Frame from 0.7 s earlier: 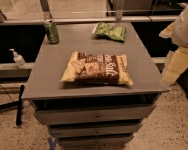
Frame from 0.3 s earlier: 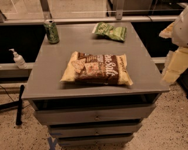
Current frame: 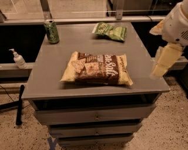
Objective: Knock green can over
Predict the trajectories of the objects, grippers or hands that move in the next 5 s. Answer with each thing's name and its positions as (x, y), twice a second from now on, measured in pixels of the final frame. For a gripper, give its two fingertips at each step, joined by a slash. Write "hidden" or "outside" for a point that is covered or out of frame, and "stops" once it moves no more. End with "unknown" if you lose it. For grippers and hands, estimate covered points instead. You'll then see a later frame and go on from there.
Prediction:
robot gripper: (153, 77)/(150, 32) (124, 62)/(125, 23) (95, 48)/(102, 16) (92, 48)/(100, 15) (84, 45)/(96, 16) (74, 42)/(90, 17) (66, 39)/(83, 18) (57, 39)/(72, 20) (48, 38)/(62, 21) (42, 37)/(53, 23) (43, 34)/(48, 25)

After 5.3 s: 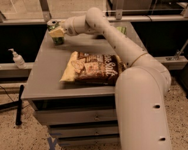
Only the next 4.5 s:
green can: (56, 32) (72, 29) (90, 26) (91, 33) (93, 41) (94, 46) (91, 46) (91, 45) stops
robot gripper: (50, 33)/(55, 24) (66, 31)/(72, 22) (83, 29)/(89, 19) (86, 38)/(90, 27) (89, 46)/(91, 34) (90, 52)/(91, 40) (88, 53)/(89, 40) (88, 51)/(88, 39) (89, 54)/(88, 37) (94, 53)/(93, 35)

